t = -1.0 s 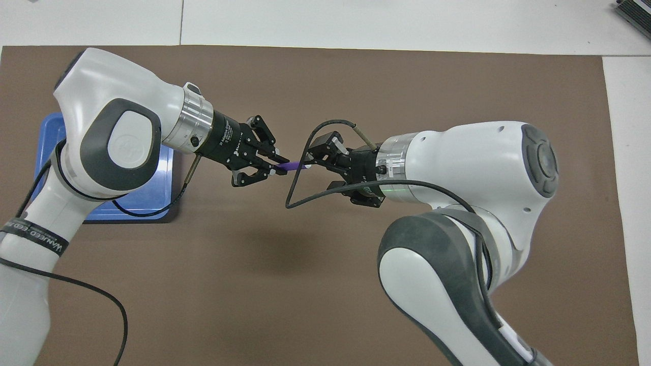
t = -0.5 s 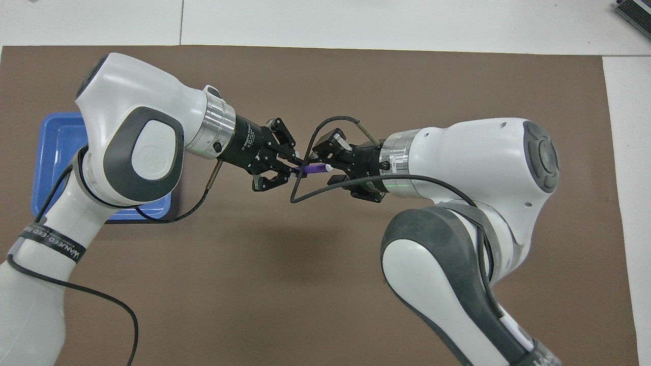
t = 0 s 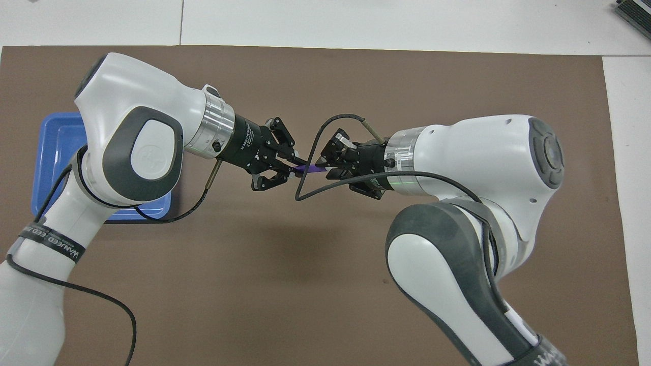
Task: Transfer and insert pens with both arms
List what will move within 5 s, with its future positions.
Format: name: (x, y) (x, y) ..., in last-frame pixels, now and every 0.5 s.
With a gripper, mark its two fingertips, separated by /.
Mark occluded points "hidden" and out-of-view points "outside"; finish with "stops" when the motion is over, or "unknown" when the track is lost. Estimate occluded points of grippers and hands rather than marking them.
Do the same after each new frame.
purple pen: (309, 169) (309, 169) (312, 171) (351, 173) (405, 171) (470, 160) (505, 152) (515, 149) (516, 149) (496, 156) (490, 159)
robot's left gripper: (304, 164)/(302, 172) (304, 165)/(302, 173) (306, 166)/(304, 175) (302, 154)/(295, 188) (294, 145)/(285, 189) (274, 152)/(253, 191) (228, 155)/(192, 178) (195, 155)/(150, 152) (174, 141)/(128, 134) (162, 138)/(111, 130) (123, 136)/(71, 136)
robot's right gripper: (331, 174)/(321, 163) (328, 172)/(323, 165) (331, 173)/(326, 167) (366, 170)/(360, 165) (435, 166)/(428, 162) (490, 156)/(482, 154) (538, 146)/(530, 146) (541, 144)/(534, 143) (540, 144)/(533, 143) (545, 144)/(529, 143) (547, 144)/(527, 143)

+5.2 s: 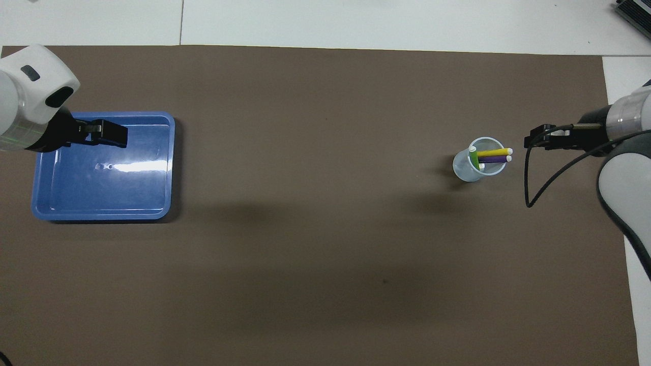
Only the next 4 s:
robot's left gripper: (122, 141)/(69, 140) (116, 149)/(61, 148) stops
robot's right gripper: (547, 144)/(527, 143) (548, 145)/(524, 143) (576, 147)/(530, 147) (596, 153)/(545, 155) (632, 157)/(575, 158) (630, 158)/(574, 160) (630, 158)/(574, 160) (629, 158)/(573, 160) (618, 157)/(563, 160)

